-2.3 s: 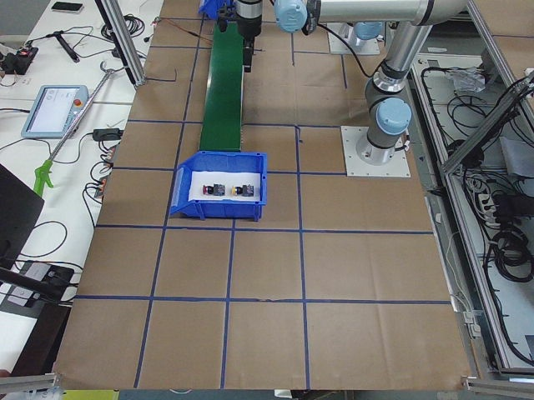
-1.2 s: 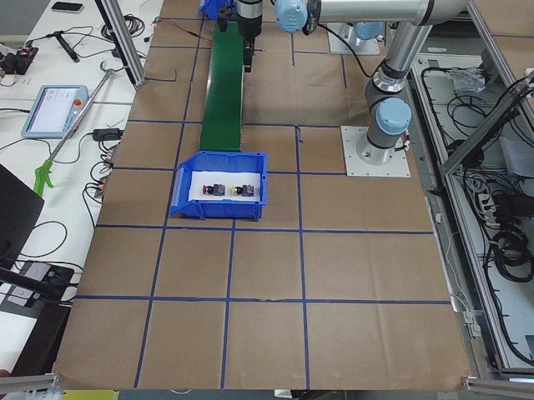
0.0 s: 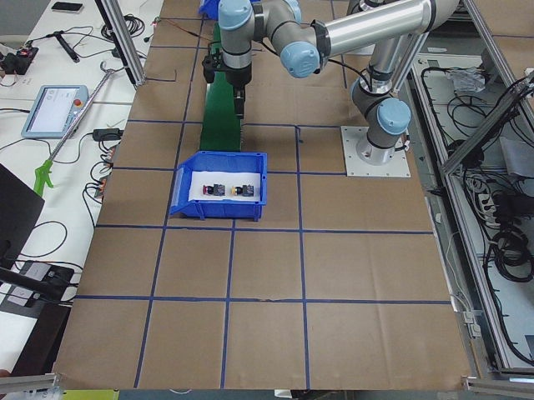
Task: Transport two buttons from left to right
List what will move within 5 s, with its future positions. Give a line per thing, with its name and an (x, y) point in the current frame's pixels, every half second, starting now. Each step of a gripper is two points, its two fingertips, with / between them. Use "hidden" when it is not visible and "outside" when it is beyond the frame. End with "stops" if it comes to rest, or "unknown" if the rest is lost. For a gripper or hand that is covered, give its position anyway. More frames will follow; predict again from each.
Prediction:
yellow push button: (243, 191) (243, 191) (243, 191) (243, 191) (243, 191) (243, 191) (243, 191) (242, 190) (240, 185) (237, 165) (233, 148)
robot's left gripper: (240, 118)/(241, 98) (239, 160)/(241, 138) (239, 176)/(241, 154) (245, 188)/(247, 167) (249, 196)/(250, 175) (249, 199)/(250, 178) (247, 201)/(248, 182) (247, 197)/(247, 188) (244, 192)/(244, 183) (245, 175)/(245, 165) (230, 147)/(231, 138)

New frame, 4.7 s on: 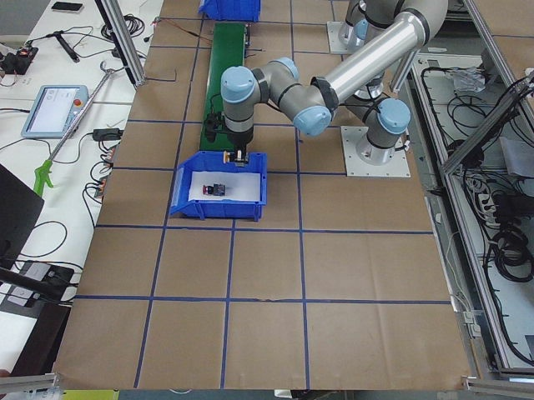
yellow push button: (236, 157) (232, 142) (227, 127) (223, 118) (221, 122) (219, 123) (219, 122) (219, 121) (220, 118) (220, 114) hidden
robot's left gripper: (241, 166)/(242, 156) (227, 134)/(228, 125) (229, 118)/(231, 110) (228, 126)/(229, 119) (225, 128)/(227, 121) (224, 132)/(225, 125) (223, 132)/(224, 123) (220, 125)/(222, 109) (231, 104)/(233, 87) (232, 110)/(234, 92) (229, 140)/(233, 121)

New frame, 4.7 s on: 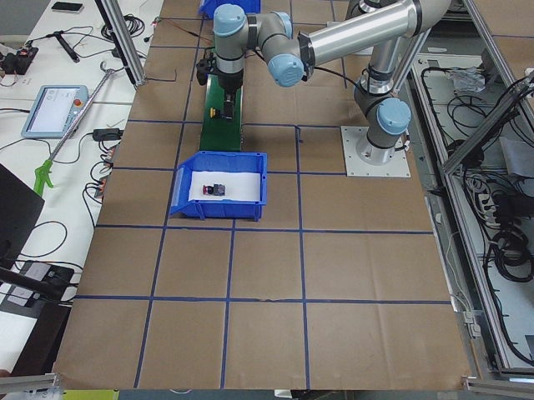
yellow push button: (220, 113) hidden hidden hidden hidden (222, 93) (222, 89) (223, 85) (223, 82) (224, 78) (224, 74)
red push button: (214, 190) (214, 190) (214, 190) (214, 190) (214, 190) (213, 189) (211, 188) (210, 186) (211, 160) (214, 134) (217, 115)
robot's left gripper: (230, 121)/(233, 103) (227, 151)/(231, 131) (217, 171)/(222, 151) (213, 184)/(218, 164) (215, 196)/(219, 175) (216, 199)/(219, 179) (215, 197)/(217, 185) (211, 190)/(212, 181) (214, 169)/(215, 159) (217, 144)/(218, 134) (218, 114)/(220, 106)

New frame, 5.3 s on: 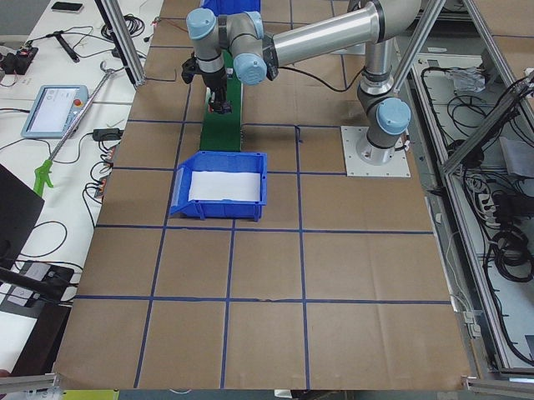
yellow push button: (224, 72) hidden hidden hidden hidden hidden hidden (225, 51) (226, 48) (226, 45) (226, 43)
red push button: (219, 107) (220, 124) (220, 129) (219, 130) (219, 128) (219, 125) (219, 121) (220, 117) (220, 113) (220, 110) (221, 106)
robot's left gripper: (222, 113)/(224, 105) (222, 129)/(225, 122) (222, 135)/(224, 128) (220, 135)/(223, 128) (214, 133)/(220, 117) (218, 115)/(224, 97) (241, 87)/(244, 70) (250, 80)/(252, 63) stops
robot's right gripper: outside outside outside outside outside outside outside (236, 1)/outside (230, 15)/(233, 4) (224, 31)/(227, 20) (224, 40)/(227, 29)

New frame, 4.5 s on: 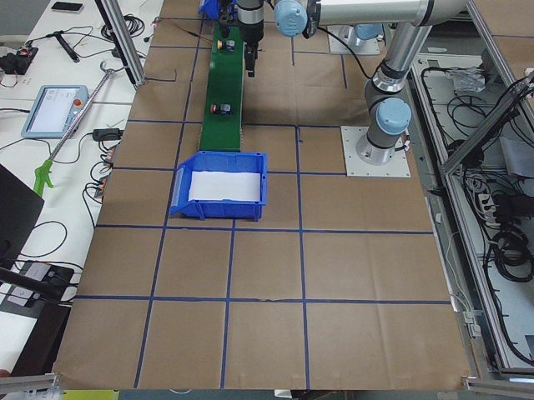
yellow push button: (226, 45) (226, 43) (227, 40) (227, 27) (226, 12) hidden hidden hidden hidden hidden hidden
red push button: (220, 109) (221, 105) (221, 101) (221, 97) (222, 94) (222, 90) (222, 87) (222, 83) (223, 79) (223, 76) (224, 73)
robot's right gripper: (223, 32)/(226, 22) (224, 40)/(227, 30) (227, 46)/(230, 36) (231, 42)/(232, 37) (230, 8)/(230, 3) outside outside outside (247, 1)/outside (247, 5)/(247, 1) (246, 4)/outside

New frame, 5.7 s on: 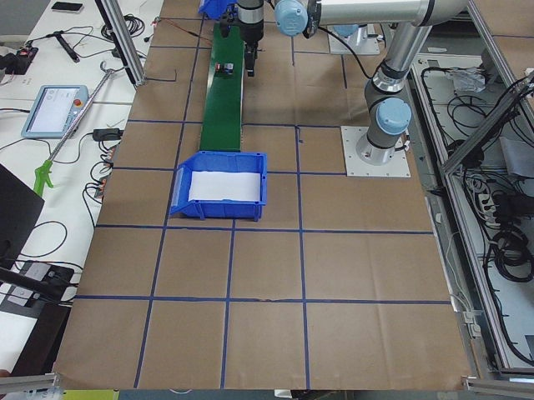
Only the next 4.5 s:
red push button: (224, 68) (224, 64) (225, 61) (225, 57) (226, 54) (226, 51) (226, 48) (226, 45) (226, 42) (227, 40)
robot's right gripper: outside outside outside outside outside (237, 13)/(239, 3) (233, 26)/(235, 16) (227, 34)/(229, 24) (228, 41)/(230, 30) (230, 46)/(232, 36)

